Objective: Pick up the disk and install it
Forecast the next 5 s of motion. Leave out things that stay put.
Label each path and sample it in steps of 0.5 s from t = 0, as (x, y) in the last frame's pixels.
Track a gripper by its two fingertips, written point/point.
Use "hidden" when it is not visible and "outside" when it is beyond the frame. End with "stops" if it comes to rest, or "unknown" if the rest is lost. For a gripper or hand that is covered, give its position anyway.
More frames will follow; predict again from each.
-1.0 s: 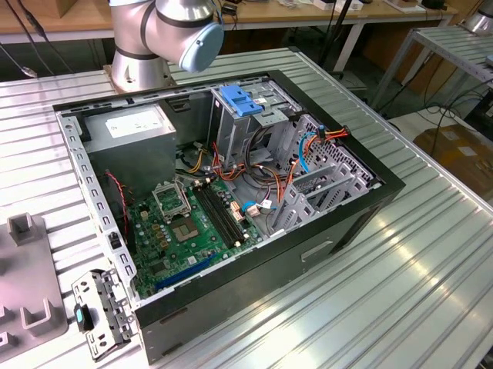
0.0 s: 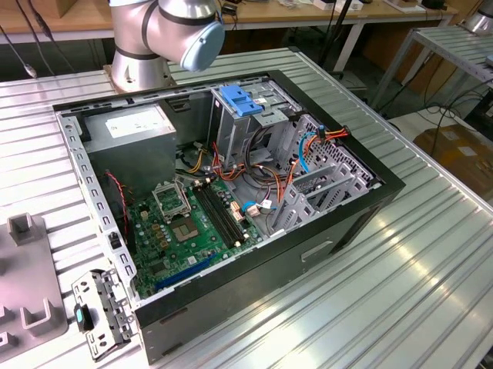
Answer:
hard disk in blue caddy: hidden hidden hidden hidden (6, 63) (14, 61) (23, 59) (31, 57) (39, 56) (51, 56) (64, 55)
gripper: outside outside outside outside outside outside outside outside outside outside (16, 20)/(20, 32)

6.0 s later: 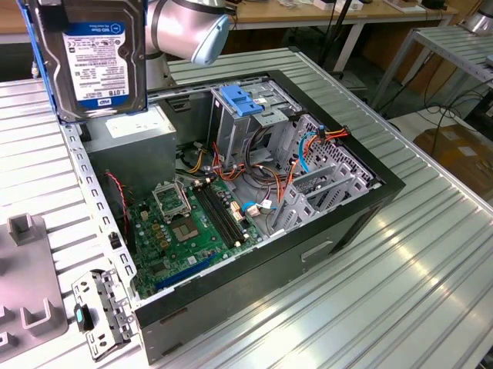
hard disk in blue caddy: (92, 52) (107, 51) (127, 50) (151, 48) (161, 47) (172, 47) (182, 46) (185, 47) (186, 48) (189, 52) (192, 55)
gripper: (51, 20)/(56, 32) (72, 19)/(78, 31) (97, 18)/(104, 29) (126, 16)/(134, 27) (149, 15)/(157, 25) (156, 15)/(164, 25) (157, 15)/(166, 25) (158, 15)/(166, 25) (159, 17)/(168, 27) (162, 20)/(171, 30) (164, 22)/(173, 33)

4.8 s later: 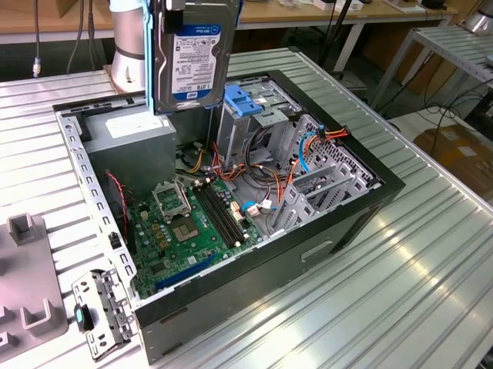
hard disk in blue caddy: (191, 54) (194, 57) (197, 60) (200, 63) (204, 67) (208, 72) (213, 77) (218, 82) (225, 86) (238, 88) (250, 89)
gripper: (163, 21)/(172, 32) (166, 24)/(175, 35) (169, 27)/(178, 39) (172, 31)/(181, 42) (174, 33)/(184, 45) (179, 39)/(189, 51) (183, 43)/(193, 56) (188, 49)/(199, 61) (198, 55)/(209, 68) (214, 56)/(226, 69) (227, 56)/(240, 69)

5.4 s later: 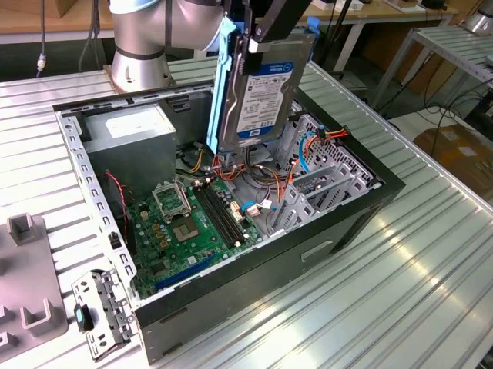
hard disk in blue caddy: (260, 91) (272, 95) (284, 99) (296, 103) (307, 107) (316, 110) (326, 113) (334, 114) (342, 115) (346, 117) (346, 120)
gripper: (235, 59)/(248, 71) (243, 64)/(257, 76) (256, 72)/(271, 85) (272, 76)/(287, 90) (288, 75)/(303, 87) (301, 78)/(317, 91) (312, 84)/(328, 97) (323, 86)/(339, 98) (333, 87)/(349, 99) (336, 89)/(352, 101) (337, 92)/(353, 104)

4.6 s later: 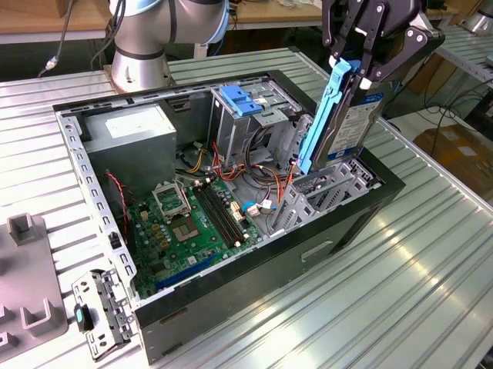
hard disk in blue caddy: (347, 118) (346, 121) (344, 124) (342, 128) (340, 131) (340, 138) stops
gripper: (336, 90)/(352, 102) (337, 92)/(353, 104) (333, 93)/(349, 105) (332, 97)/(346, 110) (331, 103)/(346, 115) (331, 113)/(346, 126) stops

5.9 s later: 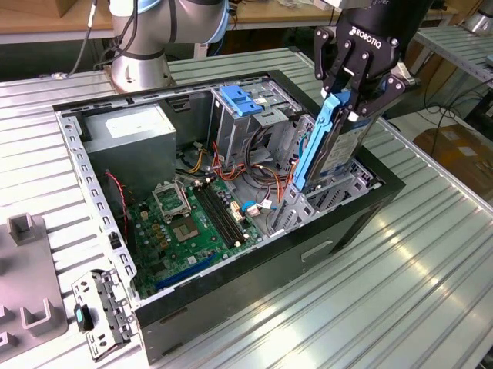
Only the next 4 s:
hard disk in blue caddy: (336, 141) (320, 176) (310, 197) stops
gripper: (328, 117)/(342, 129) (326, 115)/(344, 131) (323, 123)/(340, 139) (321, 130)/(339, 145) (322, 139)/(332, 149) (325, 148)/(326, 148) (325, 160)/(325, 160) (323, 166)/(323, 166) (323, 166)/(323, 166)

